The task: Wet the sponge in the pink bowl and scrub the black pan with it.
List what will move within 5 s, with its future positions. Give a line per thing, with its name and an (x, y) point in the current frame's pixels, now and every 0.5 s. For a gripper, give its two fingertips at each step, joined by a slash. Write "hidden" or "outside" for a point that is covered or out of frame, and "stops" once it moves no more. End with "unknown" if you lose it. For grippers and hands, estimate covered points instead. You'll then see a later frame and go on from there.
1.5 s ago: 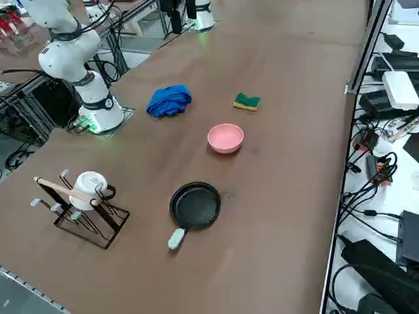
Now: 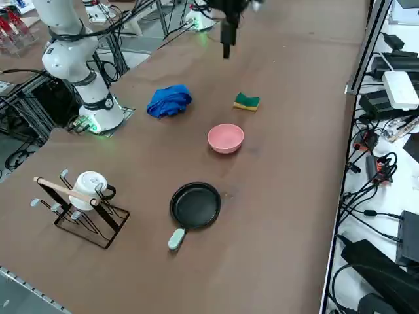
green and yellow sponge: (247, 102) (247, 102) (247, 102) (247, 102) (247, 102) (248, 102) (249, 102) (246, 98) (238, 104) (227, 122) (225, 131)
gripper: (226, 58)/(232, 45) (239, 78)/(244, 66) (241, 90)/(246, 80) (241, 100)/(246, 89) (242, 105)/(248, 94) (242, 109)/(247, 98) (244, 108)/(247, 101) (245, 101)/(247, 97) (232, 108)/(234, 103) (221, 128)/(224, 123) (219, 138)/(221, 133)

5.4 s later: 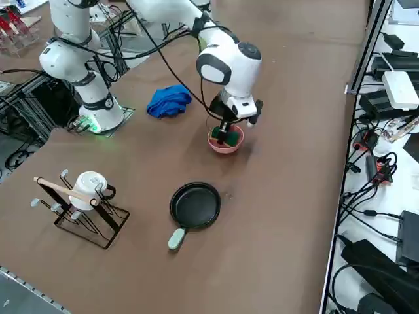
green and yellow sponge: (225, 137) (227, 140) (227, 140) (222, 138) (214, 143) (202, 168) (191, 194) (189, 202) (188, 210) (192, 209) (201, 199)
gripper: (221, 142)/(223, 137) (222, 148)/(225, 142) (223, 148)/(225, 143) (223, 138)/(225, 133) (207, 150)/(210, 144) (189, 177)/(193, 169) (186, 198)/(189, 191) (177, 212)/(180, 204) (181, 218)/(184, 209) (191, 211)/(194, 203) (197, 201)/(199, 193)

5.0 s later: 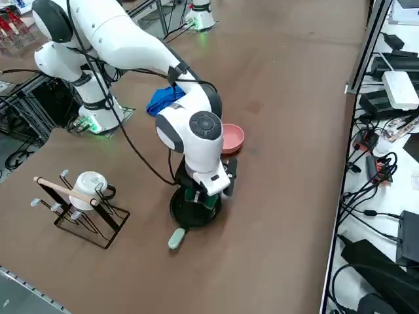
green and yellow sponge: (201, 199) (190, 204) (187, 205) (194, 203) (201, 200) (201, 197) (194, 193) (192, 196) (193, 201) (194, 207) (200, 200)
gripper: (197, 201)/(199, 193) (188, 203)/(190, 195) (179, 216)/(180, 207) (188, 221)/(190, 212) (202, 208)/(204, 200) (198, 198)/(200, 191) (191, 194)/(192, 187) (178, 206)/(180, 198) (178, 216)/(179, 207) (188, 215)/(190, 207) (201, 205)/(202, 197)

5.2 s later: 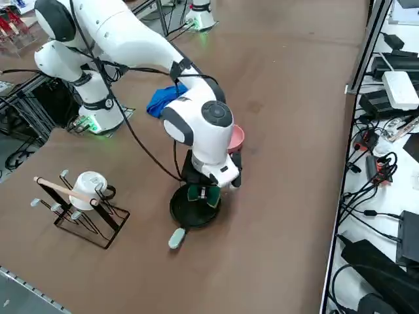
green and yellow sponge: (204, 195) (211, 174) (219, 154) (231, 130) (248, 103) (252, 97) (250, 98) (249, 99) (248, 100) stops
gripper: (201, 201)/(202, 193) (194, 192)/(195, 185) (205, 168)/(206, 161) (230, 136)/(230, 129) (249, 106)/(250, 101) (252, 100)/(253, 96) (249, 100)/(250, 96) (246, 106)/(248, 101) (245, 110)/(248, 102) (250, 106)/(254, 96) (260, 84)/(266, 74)

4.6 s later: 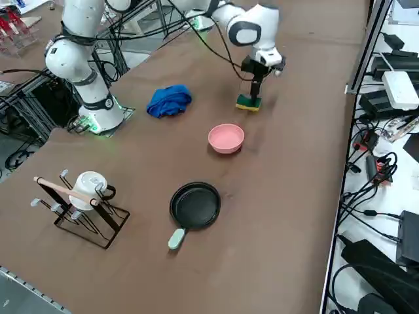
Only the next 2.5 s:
gripper: (254, 103)/(258, 93) (258, 77)/(265, 66) (240, 59)/(247, 49) (223, 57)/(233, 43) (210, 46)/(222, 32) (192, 45)/(206, 31)

